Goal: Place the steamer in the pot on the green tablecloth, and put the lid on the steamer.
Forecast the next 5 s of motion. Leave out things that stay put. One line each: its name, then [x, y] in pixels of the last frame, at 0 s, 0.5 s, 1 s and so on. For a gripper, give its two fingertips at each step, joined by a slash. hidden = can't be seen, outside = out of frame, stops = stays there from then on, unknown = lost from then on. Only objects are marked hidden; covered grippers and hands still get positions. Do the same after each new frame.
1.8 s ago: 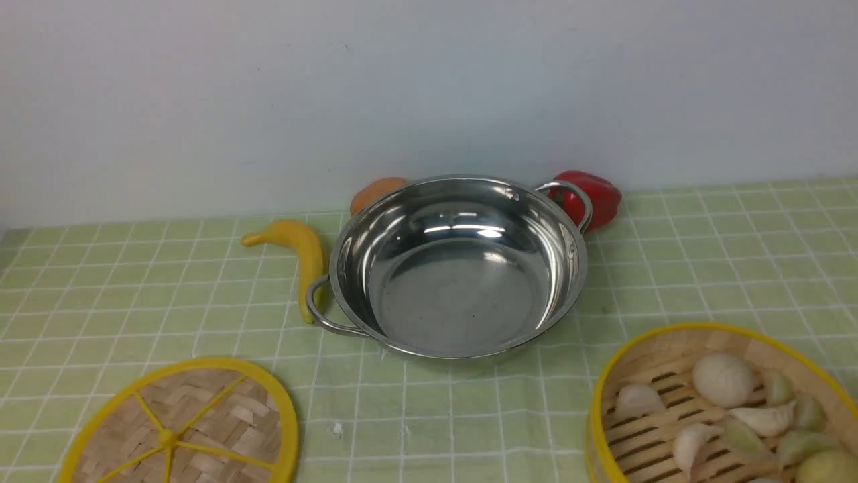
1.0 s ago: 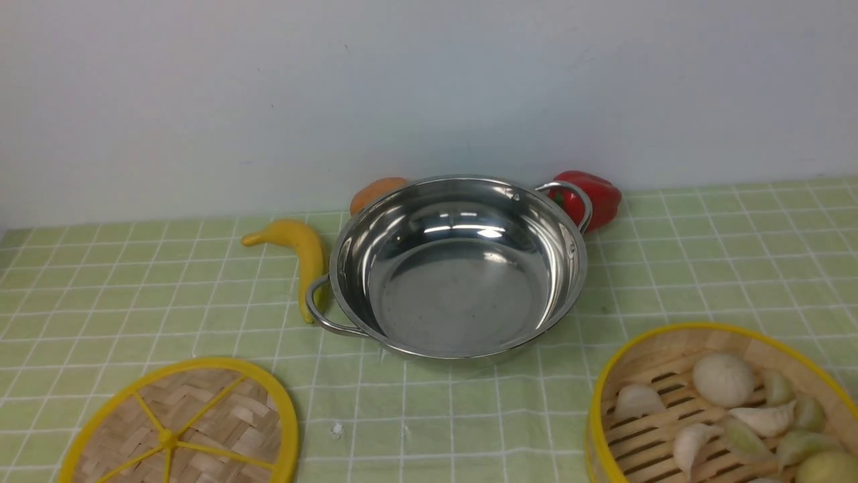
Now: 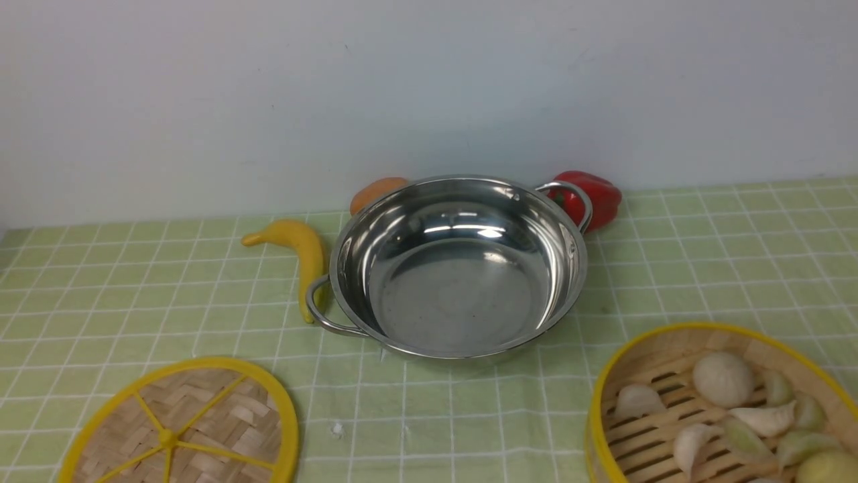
bamboo steamer with dumplings: [732, 429] [732, 429] [732, 429] [732, 429] [731, 429] [727, 403] [677, 273] [480, 172] [465, 238] [460, 266] [451, 265]
robot's right gripper: outside outside outside/[762, 469] outside outside outside [642, 359]/[646, 350] [462, 261]/[463, 254] [465, 333]/[465, 326] [460, 345]/[460, 335] [452, 331]/[455, 292]

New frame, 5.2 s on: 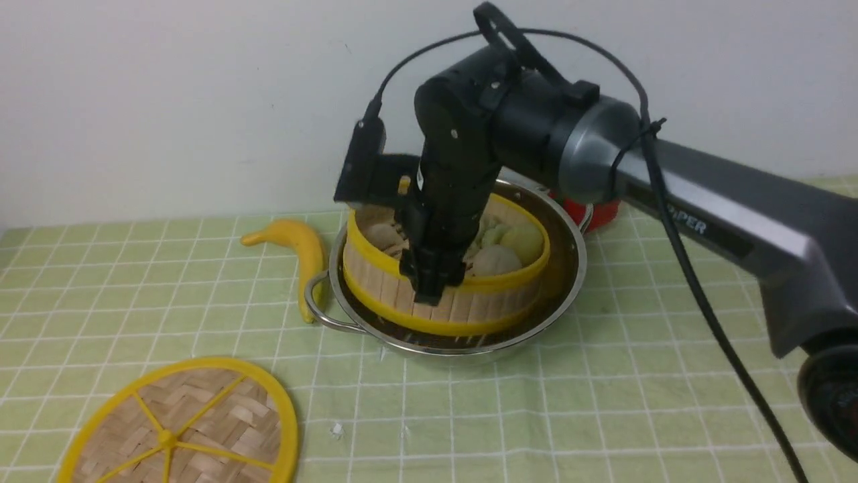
robot's right gripper: [428, 291]/[437, 251] [415, 278]/[425, 251] [404, 319]/[411, 300] [407, 276]/[415, 255] [436, 95]/[436, 95] [402, 59]/[404, 59] [628, 152]/[633, 148] outside outside outside outside

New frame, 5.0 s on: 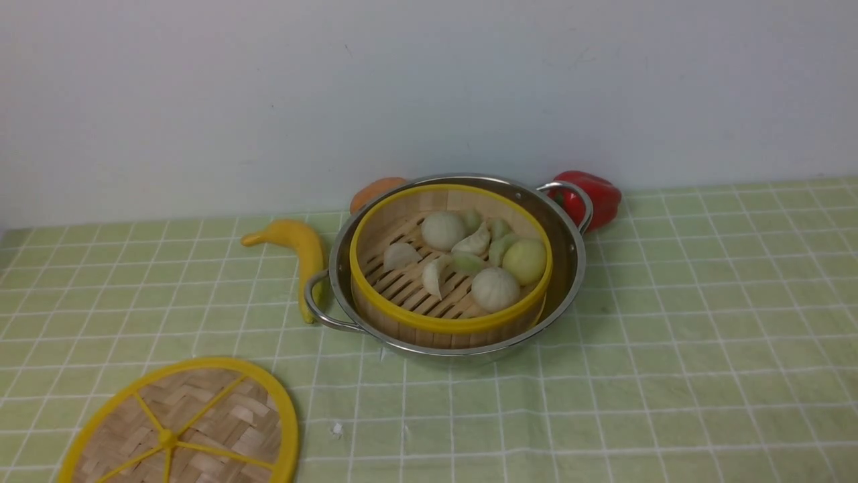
robot's left gripper: outside outside outside outside outside outside/[16, 443] outside [29, 434]/[69, 433] [118, 414]/[147, 413] [152, 435]/[177, 436] [153, 431]/[175, 431]

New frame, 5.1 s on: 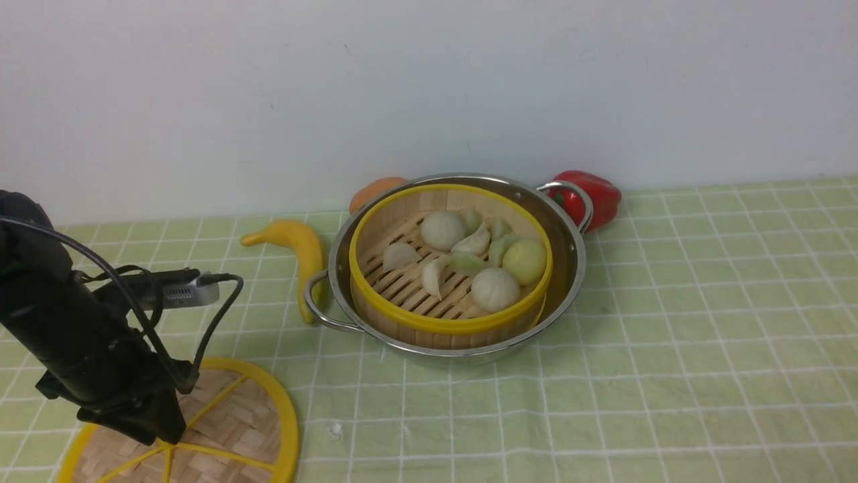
yellow-rimmed woven lid: [178, 444] [181, 444] [233, 355] [285, 266] [343, 197] [425, 212] [441, 221] [447, 230] [452, 237] [452, 244] [452, 251]
robot's left gripper: [154, 432]/[175, 433] [158, 443]/[176, 442] [152, 369]/[165, 369] [187, 241]/[200, 245] [346, 175]/[355, 187] [411, 190]/[417, 202] [430, 194]/[436, 206] [441, 199]/[446, 211] [450, 198]/[455, 210] [455, 213]/[460, 225] [448, 199]/[462, 233]

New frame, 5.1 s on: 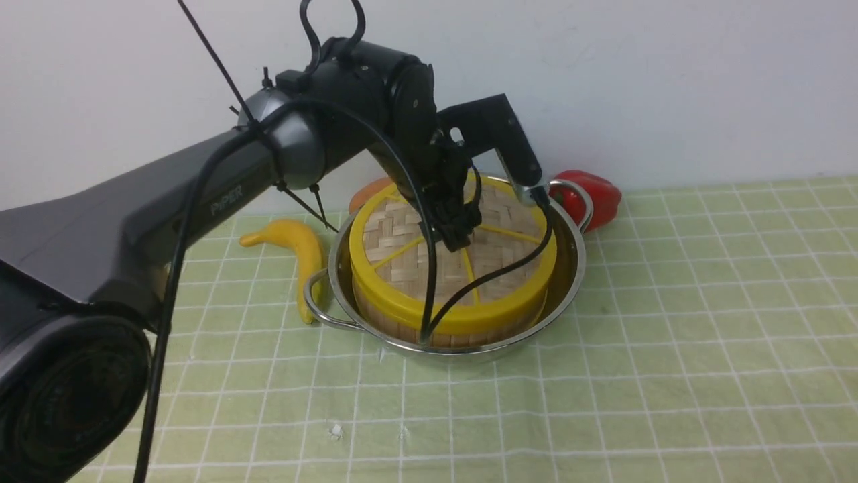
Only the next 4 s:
robot's left gripper: [444, 181]/[463, 230] outside/[396, 15] outside [226, 68]/[228, 69] [21, 340]/[30, 342] [14, 469]/[28, 470] outside outside outside

